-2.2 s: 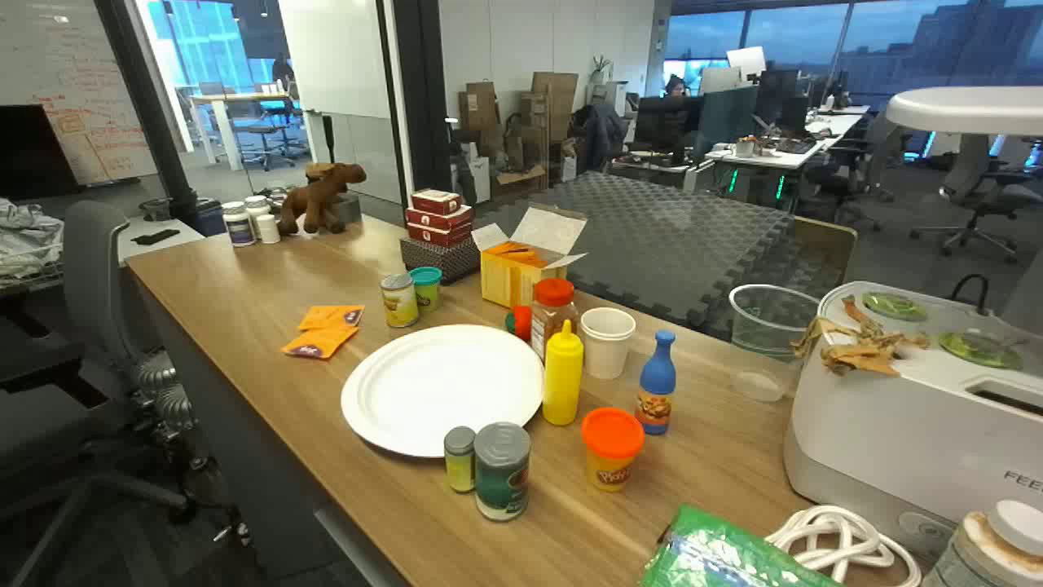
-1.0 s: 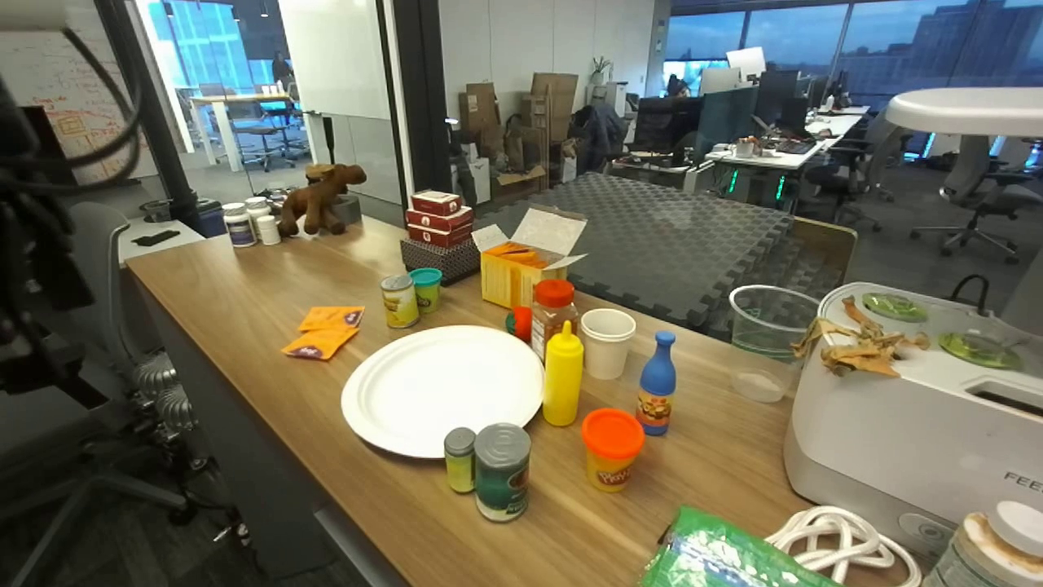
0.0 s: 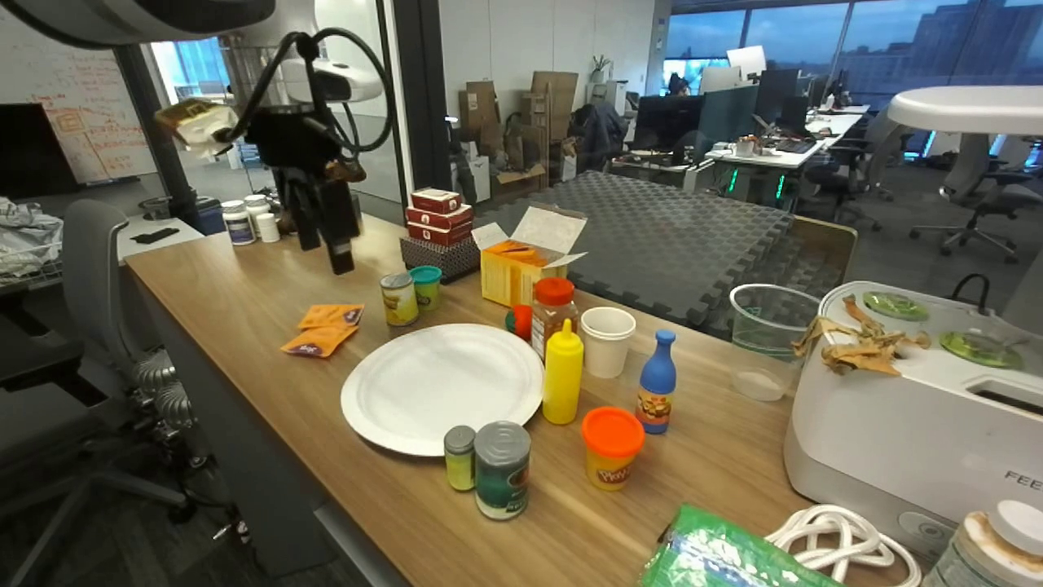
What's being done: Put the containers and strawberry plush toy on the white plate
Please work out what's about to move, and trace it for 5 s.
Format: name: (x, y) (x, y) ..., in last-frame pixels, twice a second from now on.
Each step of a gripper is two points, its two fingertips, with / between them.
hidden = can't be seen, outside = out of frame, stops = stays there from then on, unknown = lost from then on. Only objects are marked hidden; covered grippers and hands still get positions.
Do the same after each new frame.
small yellow can: (399, 300) (399, 300) (399, 300) (399, 300) (399, 300) (401, 298) (414, 285) (442, 261) (445, 287) (448, 313) (449, 324)
gripper: (342, 272)/(312, 250) (367, 267)/(332, 249) (394, 284)/(359, 266) (406, 290)/(370, 271) (399, 302)/(373, 287) (399, 302)/(382, 293) (408, 286)/(390, 278) (447, 253)/(428, 246) (455, 283)/(436, 275) (445, 315)/(427, 305) (445, 326)/(428, 313)

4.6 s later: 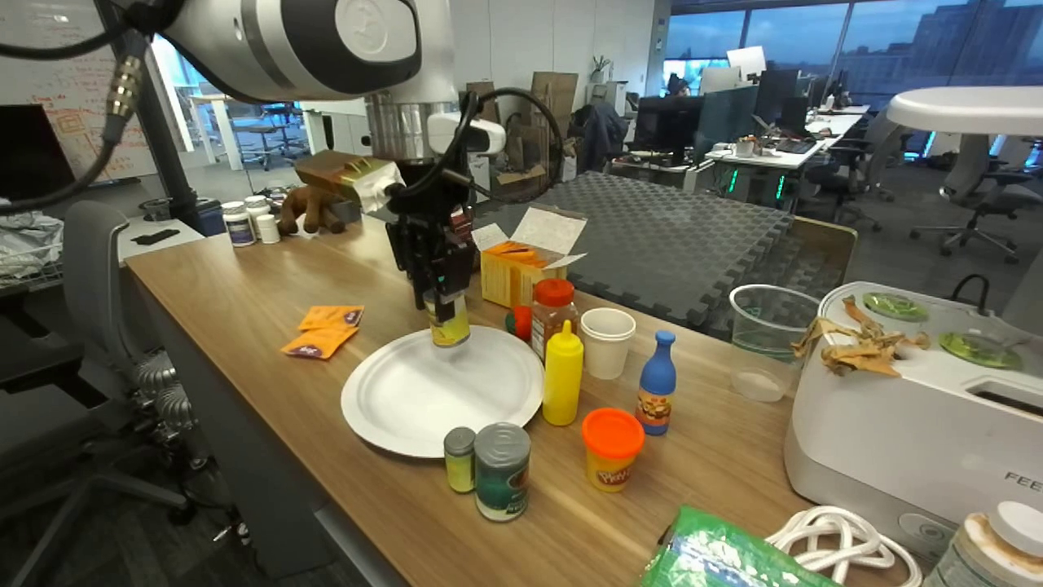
small yellow can: (448, 318) (450, 326) (448, 335) stops
gripper: (444, 319)/(426, 308) (446, 328)/(429, 314) (444, 334)/(428, 321) (450, 341)/(419, 316) (456, 305)/(414, 282) (420, 245)/(374, 232) (409, 285)/(361, 272) (432, 289)/(384, 278) (452, 279)/(404, 269) (461, 281)/(413, 271) (453, 292)/(427, 285)

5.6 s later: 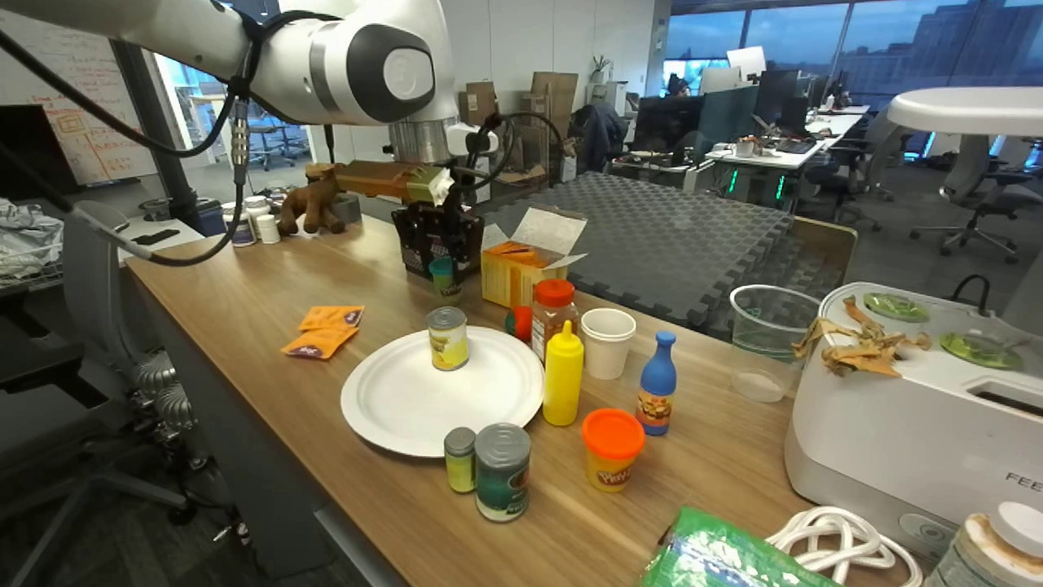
Play-Doh tub with teal lid: (443, 276) (462, 240) (473, 231) (468, 276) (468, 300) (468, 324) (468, 342) (469, 353) (471, 362) stops
gripper: (458, 282)/(431, 277) (476, 239)/(447, 234) (487, 230)/(457, 224) (479, 281)/(450, 270) (482, 324)/(455, 309) (480, 345)/(456, 326) (477, 353)/(454, 331) (478, 361)/(456, 340) (487, 373)/(451, 337) (503, 355)/(462, 316) (521, 292)/(477, 258)

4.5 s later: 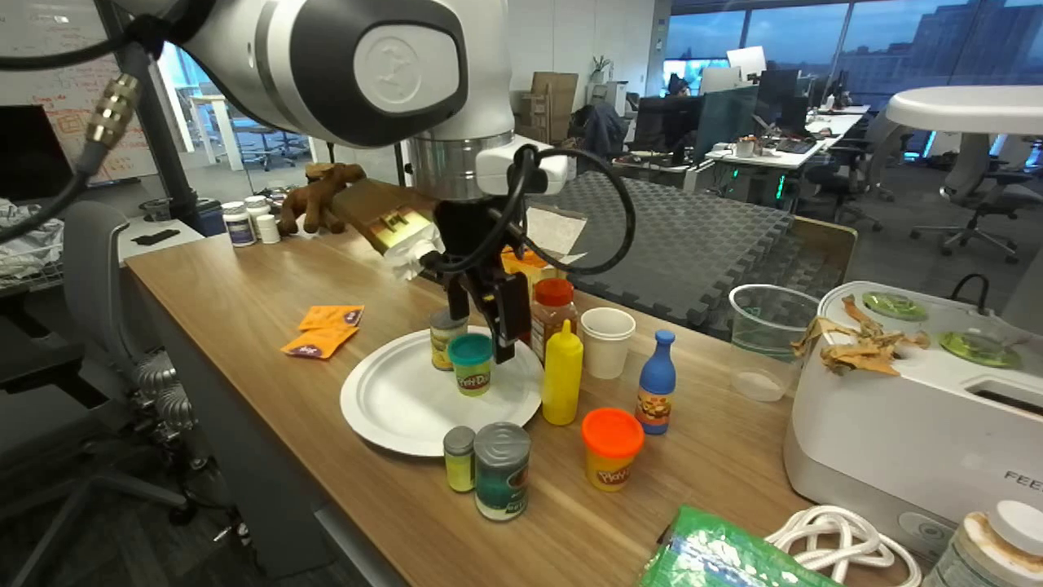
spice jar with red lid: (552, 323) (552, 323) (552, 323) (552, 323) (552, 323) (552, 323) (552, 323) (550, 322) (546, 312) (540, 294) (534, 276)
gripper: (501, 358)/(461, 320) (521, 295)/(477, 261) (520, 285)/(481, 252) (506, 279)/(468, 248) (518, 293)/(480, 260) (559, 314)/(517, 281) (577, 303)/(546, 281) (571, 298)/(548, 283) (577, 283)/(554, 268) (588, 245)/(562, 233) (562, 241)/(538, 230)

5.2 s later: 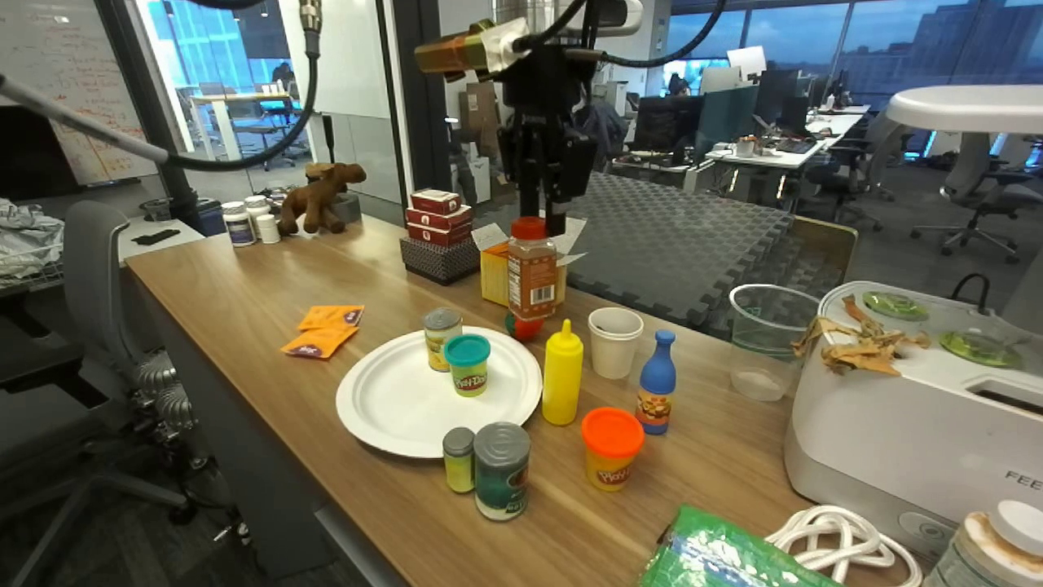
spice jar with red lid: (531, 269) (514, 262) (499, 274) (471, 299) (453, 343) (457, 359) (455, 374) stops
gripper: (555, 235)/(532, 225) (538, 226)/(516, 216) (522, 238)/(502, 225) (487, 261)/(472, 245) (473, 307)/(458, 286) (472, 326)/(455, 304) (472, 348)/(453, 324) (482, 352)/(460, 328) (500, 342)/(456, 300) (513, 278)/(466, 246) (523, 285)/(478, 258)

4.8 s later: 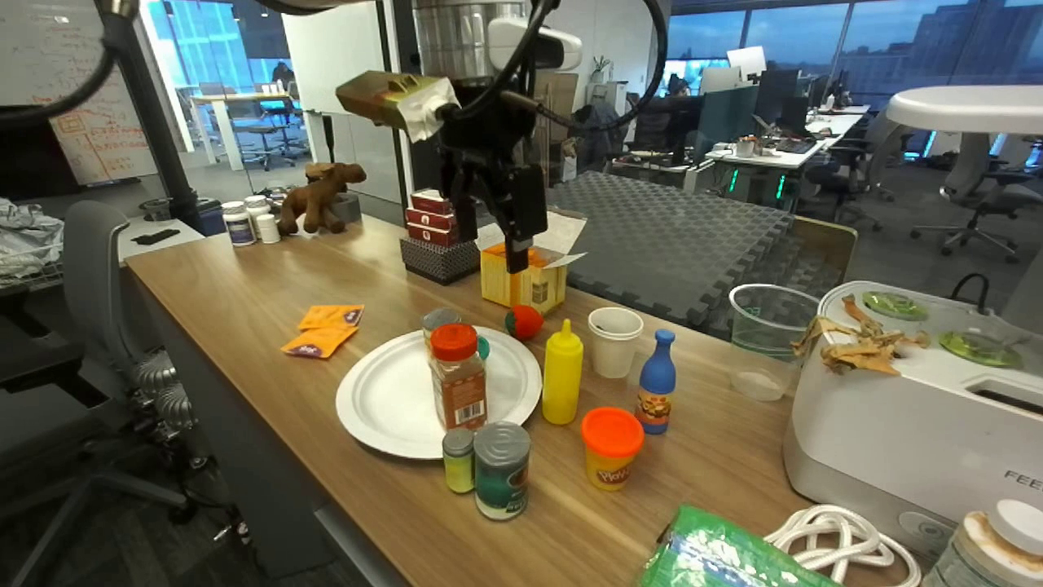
strawberry plush toy: (523, 323) (523, 323) (523, 323) (523, 323) (523, 323) (524, 322) (530, 314) (544, 282) (535, 256) (515, 240) (507, 276)
gripper: (516, 270)/(470, 243) (538, 308)/(495, 281) (549, 319)/(508, 293) (543, 326)/(503, 299) (540, 332)/(501, 305) (537, 332)/(515, 316) (541, 327)/(520, 312) (559, 296)/(537, 282) (559, 250)/(536, 238) (528, 249)/(508, 237) (505, 307)/(486, 292)

